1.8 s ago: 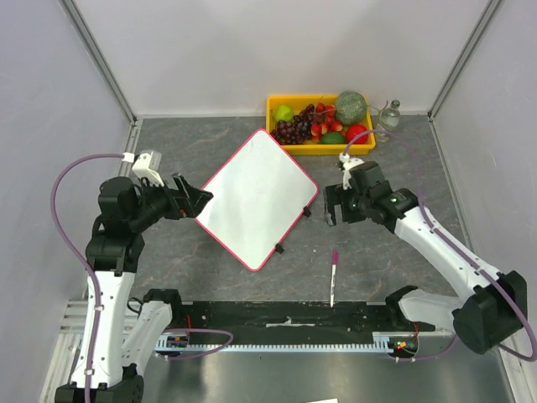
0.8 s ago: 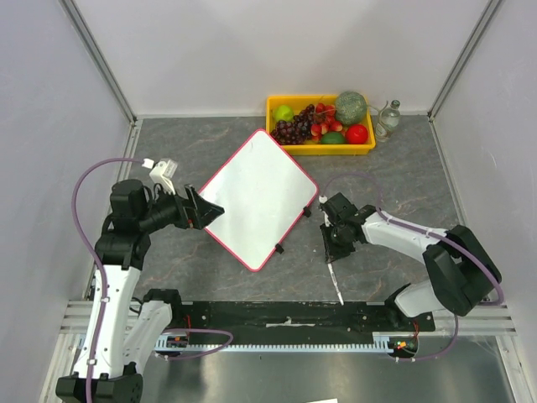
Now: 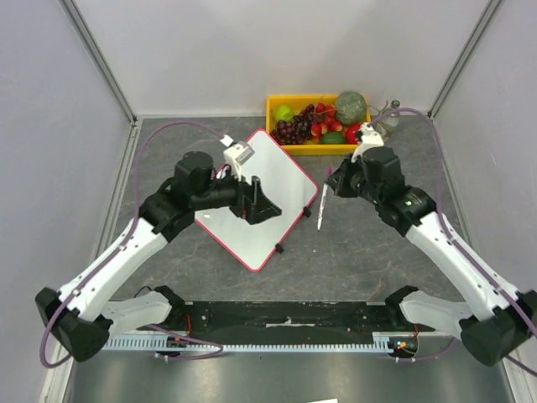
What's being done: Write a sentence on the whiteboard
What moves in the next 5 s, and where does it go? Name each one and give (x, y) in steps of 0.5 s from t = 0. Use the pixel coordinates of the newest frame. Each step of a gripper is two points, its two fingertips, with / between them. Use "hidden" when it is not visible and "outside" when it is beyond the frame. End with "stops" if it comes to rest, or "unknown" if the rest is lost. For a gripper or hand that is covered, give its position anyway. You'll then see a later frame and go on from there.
white marker with magenta cap: (324, 199) (333, 181) (330, 178) (317, 180) (301, 181) (285, 183) (283, 193) (283, 197) (282, 197) (290, 187) (292, 182)
robot's left gripper: (264, 197)/(280, 210) (318, 195)/(330, 208) (329, 201)/(329, 201) (293, 179)/(293, 179) (280, 194)/(280, 194) (280, 205)/(280, 205) (277, 216)/(277, 216) (276, 220)/(276, 220) (276, 221)/(276, 221) (271, 207)/(274, 224) (278, 198)/(282, 210)
robot's right gripper: (328, 180)/(328, 180) (344, 161)/(344, 161) (336, 159)/(350, 162) (319, 157)/(341, 152) (287, 180)/(291, 168) (279, 190)/(280, 182) (279, 199)/(279, 191) (277, 204)/(277, 198) (276, 202)/(276, 202) (283, 188)/(283, 188) (285, 184)/(285, 184)

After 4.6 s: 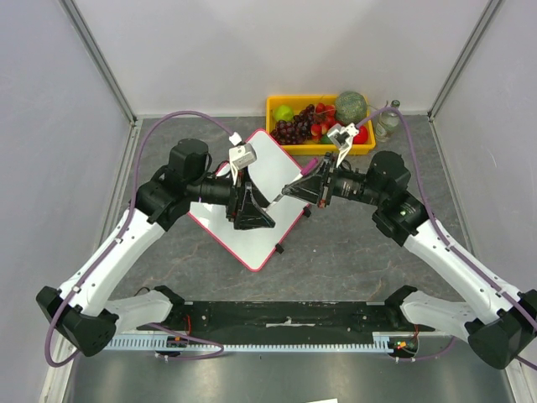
pink-framed whiteboard: (253, 200) (253, 200) (253, 200) (253, 200) (253, 200) (253, 200) (253, 200) (253, 200) (253, 200) (250, 197) (244, 192)
white marker with magenta cap: (291, 185) (292, 182) (293, 180) (293, 187) (293, 192) (294, 198) (308, 215) (326, 223) (341, 225) (345, 226) (338, 223)
robot's left gripper: (270, 205)/(275, 222) (280, 200)/(282, 207) (283, 205)/(283, 205) (280, 214)/(280, 214) (278, 219)/(278, 219) (275, 213)/(278, 225) (253, 228)/(267, 236) (272, 256)/(272, 256) (293, 254)/(293, 254) (279, 249)/(279, 249) (248, 245)/(248, 245)
robot's right gripper: (284, 188)/(284, 188) (285, 184)/(285, 184) (281, 188)/(284, 184) (280, 195)/(282, 191) (280, 200)/(281, 198) (283, 202)/(284, 201) (302, 217)/(303, 215) (320, 223)/(322, 222) (335, 227)/(337, 226) (337, 225)/(339, 224) (329, 223)/(331, 222)

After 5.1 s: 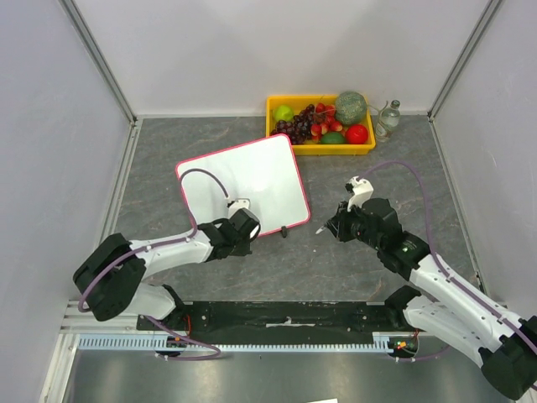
pink-framed whiteboard: (243, 191) (243, 191) (243, 191) (246, 189) (266, 192) (302, 206) (311, 210) stops
white marker with magenta cap: (335, 222) (330, 221) (327, 220) (327, 219) (329, 216) (333, 210) stops
robot's left gripper: (244, 246)/(244, 246) (231, 245)/(248, 244) (228, 257)/(241, 256) (237, 243)/(239, 243) (248, 246)/(248, 246) (285, 262)/(285, 262) (296, 273)/(310, 273) (300, 275)/(314, 276) (289, 284)/(304, 286) (281, 274)/(306, 283) (258, 241)/(280, 243)
robot's right gripper: (326, 222)/(328, 222) (320, 221)/(322, 221) (318, 221)/(320, 220) (318, 220)/(320, 219) (320, 216)/(322, 215) (325, 210)/(327, 209) stops

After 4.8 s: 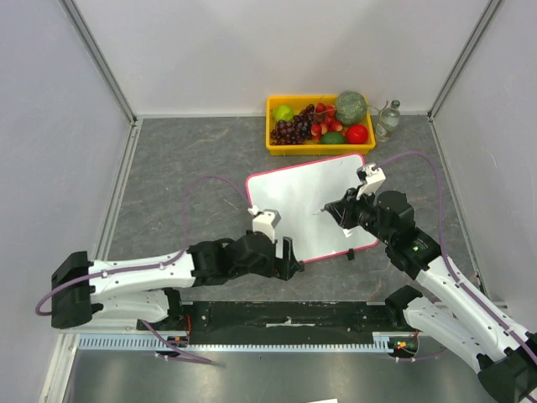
pink-framed whiteboard: (312, 211) (312, 211) (312, 211) (312, 211) (312, 211) (312, 211) (312, 211) (312, 211) (313, 210) (320, 212) (324, 216)
white marker with magenta cap: (336, 207) (334, 209) (332, 211) (330, 213) (326, 214) stops
robot's left gripper: (275, 259)/(299, 265) (237, 230)/(257, 228) (231, 239)/(244, 232) (235, 238)/(244, 232) (243, 237)/(254, 233) (254, 222)/(264, 219) (258, 221)/(266, 219) (268, 220)/(272, 220) (277, 221)/(277, 221) (281, 227)/(281, 227) (285, 237)/(285, 237)
robot's right gripper: (327, 205)/(329, 204) (325, 207)/(327, 207) (324, 210)/(325, 209) (323, 212)/(324, 211) (318, 213)/(320, 212) stops

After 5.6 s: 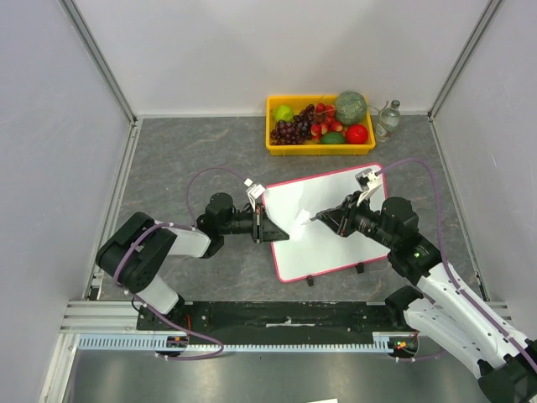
white marker with magenta cap: (325, 215) (325, 213) (325, 211) (325, 209) (325, 207) (324, 206) (319, 203) (314, 201) (312, 199) (313, 198) (316, 202)
robot's left gripper: (289, 237)/(289, 237) (286, 244)/(288, 246) (275, 244)/(282, 250) (260, 226)/(272, 231) (274, 226)/(278, 229) stops
robot's right gripper: (318, 214)/(320, 213) (318, 213)/(320, 212) (318, 211)/(320, 210) (318, 209)/(320, 208) (318, 207)/(320, 206) (318, 206)/(320, 205) (317, 197)/(319, 196) (306, 193)/(308, 191) (301, 196)/(303, 195) (301, 195)/(303, 193) (305, 199)/(307, 198)

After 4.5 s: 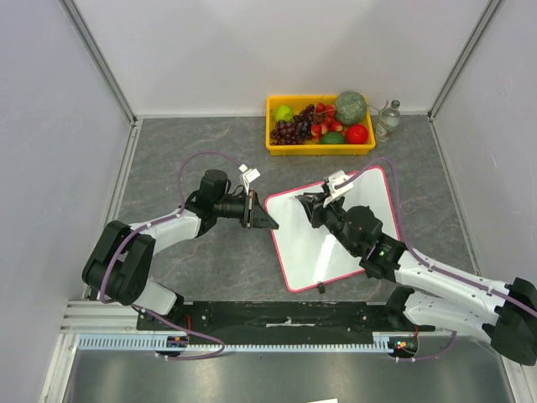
white marker with magenta cap: (313, 198) (316, 202) (319, 207) (312, 199) (312, 198) (314, 198) (318, 198) (323, 201) (319, 205) (328, 196) (327, 196)
robot's right gripper: (301, 195)/(303, 194) (305, 200)/(307, 199) (307, 205)/(309, 204) (300, 196)/(302, 195) (300, 194)/(303, 192) (303, 194)/(305, 193) (307, 194)/(310, 193) (313, 198)/(315, 197) (307, 203)/(309, 202) (316, 195)/(318, 194) (316, 196)/(318, 195)

